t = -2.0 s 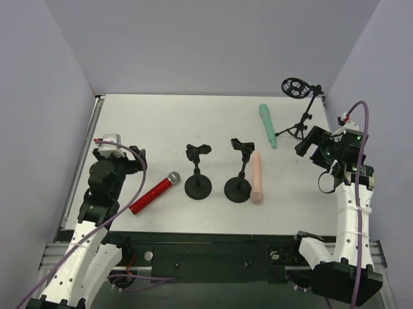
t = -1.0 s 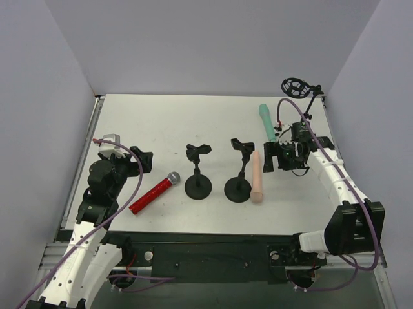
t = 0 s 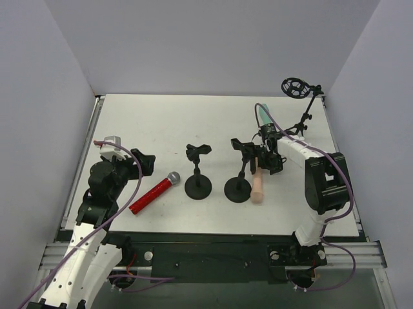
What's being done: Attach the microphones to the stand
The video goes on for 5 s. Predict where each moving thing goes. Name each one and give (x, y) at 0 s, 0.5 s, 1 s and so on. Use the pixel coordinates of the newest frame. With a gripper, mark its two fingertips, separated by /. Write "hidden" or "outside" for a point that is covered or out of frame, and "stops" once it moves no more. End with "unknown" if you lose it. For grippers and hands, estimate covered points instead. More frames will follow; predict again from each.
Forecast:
peach microphone: (257, 178) (263, 179) (276, 168) (291, 144) (294, 102) (284, 102) (281, 106) (243, 97) (226, 117) (227, 111) (236, 127)
robot's left gripper: (134, 158)/(153, 156) (144, 156)/(161, 156) (161, 138)/(175, 142) (215, 120)/(227, 128) (265, 122)/(276, 126) (278, 117)/(285, 117) (282, 118)/(286, 118) (237, 101)/(243, 102) (216, 111)/(217, 120) (219, 100)/(219, 108) (232, 116)/(229, 123)
robot's right gripper: (253, 173)/(270, 174) (261, 174)/(267, 174) (273, 164)/(279, 166) (287, 132)/(294, 131) (289, 80)/(294, 82) (278, 91)/(281, 94) (275, 94)/(280, 97) (278, 118)/(298, 110) (276, 135)/(295, 119) (273, 134)/(291, 113) (260, 154)/(271, 126)

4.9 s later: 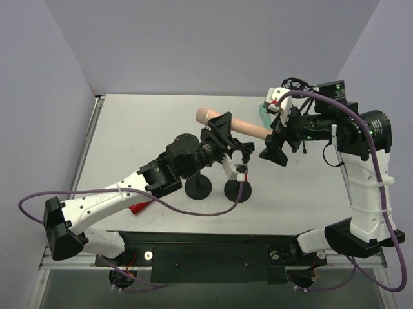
peach microphone: (235, 126) (243, 136) (244, 137) (245, 135) (259, 113) (257, 104) (250, 104) (244, 108) (242, 109) (219, 104) (185, 124)
robot's left gripper: (230, 114)/(228, 121) (239, 125)/(236, 132) (240, 126)/(237, 132) (240, 126)/(237, 133) (219, 113)/(234, 137) (209, 90)/(222, 97) (235, 105)/(243, 106) (244, 105)/(250, 105) (243, 101)/(246, 100) (227, 96)/(231, 97) (183, 111)/(188, 119)
robot's right gripper: (260, 155)/(271, 126) (260, 153)/(267, 129) (256, 153)/(261, 138) (255, 152)/(257, 144) (264, 133)/(269, 128) (255, 122)/(258, 118) (246, 129)/(248, 126) (242, 132)/(244, 129) (241, 134)/(242, 131) (255, 135)/(266, 124) (265, 195)/(270, 172)

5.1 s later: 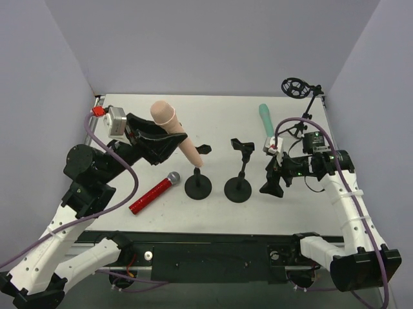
peach microphone: (176, 132) (177, 141) (178, 140) (180, 140) (181, 139) (183, 140) (185, 141) (188, 140) (191, 140) stops
robot's left gripper: (181, 124)/(186, 132) (180, 133)/(186, 140) (180, 131)/(186, 138) (181, 130)/(186, 137) (184, 130)/(189, 137) (186, 131)/(191, 138) (188, 133)/(193, 140) (192, 132)/(197, 140) (195, 132)/(200, 140) stops
robot's right gripper: (260, 190)/(265, 170) (240, 166)/(252, 154) (235, 161)/(241, 153) (247, 160)/(248, 157) (240, 175)/(238, 172) (247, 176)/(244, 168) (266, 174)/(263, 156) (281, 167)/(294, 149) (271, 159)/(278, 132) (262, 163)/(263, 137) (254, 162)/(252, 139)

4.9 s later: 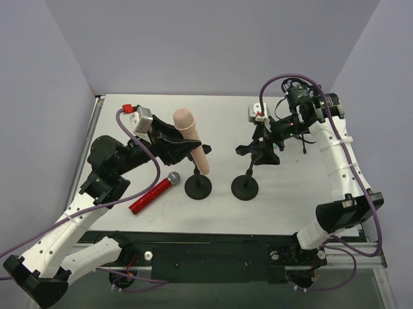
peach microphone: (192, 140) (200, 139) (222, 141) (225, 140) (235, 139) (237, 144) (237, 143) (238, 143) (236, 145) stops
robot's left gripper: (196, 132)/(200, 140) (201, 131)/(205, 138) (227, 135)/(230, 143) (227, 133)/(232, 141) (238, 132)/(242, 140) (239, 138)/(244, 144) (240, 136)/(245, 142) (240, 135)/(246, 141) (233, 129)/(245, 140) (219, 131)/(233, 144) (220, 166)/(232, 182)
robot's right gripper: (254, 163)/(252, 139) (254, 155)/(252, 144) (254, 158)/(252, 140) (253, 149)/(252, 145) (253, 152)/(252, 145) (252, 152)/(251, 144) (253, 151)/(252, 143) (250, 160)/(248, 145) (253, 163)/(250, 141) (262, 162)/(262, 139) (263, 183)/(266, 163)

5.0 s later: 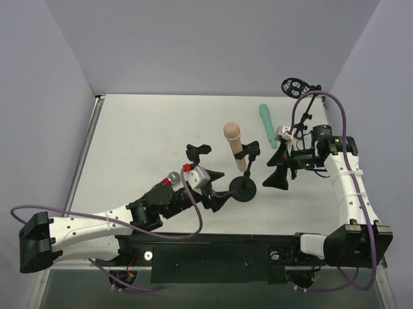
peach microphone: (236, 145) (236, 145) (236, 145) (236, 145) (236, 145) (236, 145) (238, 144) (225, 109) (209, 71) (151, 29) (99, 53)
black round-base microphone stand: (245, 174) (245, 174) (245, 174) (245, 174) (245, 174) (245, 174) (245, 174) (241, 146) (230, 115) (184, 73) (135, 89)
robot's left gripper: (224, 173)/(235, 189) (228, 190)/(240, 205) (234, 177)/(247, 188) (243, 172)/(254, 181) (244, 171)/(252, 177) (247, 170)/(252, 174) (247, 171)/(252, 175) (248, 149)/(252, 154) (247, 118)/(252, 124) (193, 75)/(199, 79) (135, 88)/(141, 89)
robot's right gripper: (262, 184)/(266, 165) (263, 168)/(275, 156) (263, 168)/(275, 155) (263, 168)/(275, 155) (263, 168)/(274, 156) (263, 168)/(274, 156) (263, 168)/(274, 156) (263, 170)/(274, 158) stops

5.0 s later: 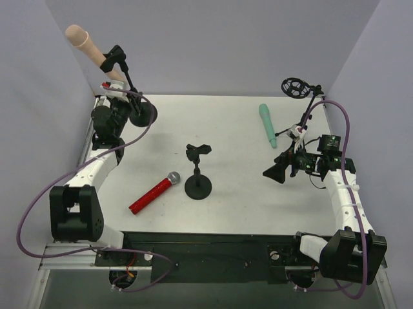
peach microphone: (96, 54) (104, 72) (107, 72) (107, 76) (108, 81) (109, 88) stops
black round-base microphone stand: (132, 90) (132, 105) (134, 103) (136, 106) (137, 112) stops
robot's left gripper: (134, 90)/(141, 91) (132, 106)/(138, 106) (135, 104)/(141, 105) (136, 107)/(141, 107) (136, 112)/(143, 113) (131, 114)/(145, 115) (131, 125)/(146, 126) (130, 128)/(146, 127) (147, 136)/(162, 136) (157, 163)/(171, 162) (157, 172)/(172, 174)
robot's right gripper: (264, 173)/(274, 160) (263, 175)/(273, 163) (263, 175)/(273, 163) (264, 175)/(274, 164) (265, 175)/(275, 163) (266, 175)/(276, 163) (266, 175)/(276, 162) (266, 176)/(276, 162) (264, 180)/(273, 165) stops

